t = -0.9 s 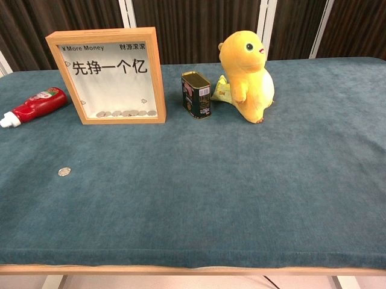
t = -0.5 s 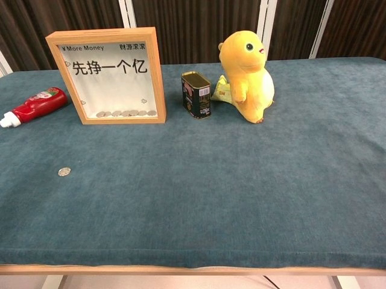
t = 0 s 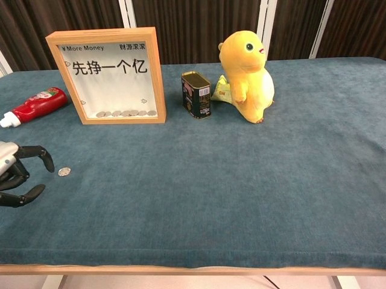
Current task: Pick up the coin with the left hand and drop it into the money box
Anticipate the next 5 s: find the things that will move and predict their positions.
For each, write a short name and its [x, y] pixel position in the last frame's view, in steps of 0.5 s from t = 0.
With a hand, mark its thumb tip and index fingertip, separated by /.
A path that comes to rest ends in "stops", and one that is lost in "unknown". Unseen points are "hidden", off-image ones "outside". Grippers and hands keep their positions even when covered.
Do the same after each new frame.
silver coin: [65, 172] [65, 172] [65, 172] [65, 172] [64, 169] [59, 169] [57, 169] [60, 136] [57, 30] [90, 13] [104, 12]
left robot hand: [44, 186]/[52, 170] [65, 182]/[72, 168] [63, 180]/[69, 167] [62, 177]/[68, 169] [60, 175]/[66, 168] [59, 173]/[62, 169] [60, 172]/[60, 168] [65, 138]/[65, 134] [62, 33]/[61, 27] [93, 15]/[93, 10] [107, 15]/[107, 10]

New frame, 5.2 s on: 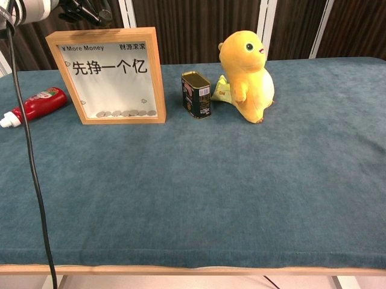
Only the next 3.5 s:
silver coin: [105, 16] [104, 23] [104, 24] [105, 24] [107, 24] hidden [137, 113] [137, 113]
left robot hand: [107, 20]/[108, 14] [104, 27]/[107, 21] [104, 28]/[107, 22] [105, 28]/[108, 22] [107, 27]/[111, 23] [106, 24]/[115, 23] [86, 27]/[101, 12] [1, 87]/[33, 37]

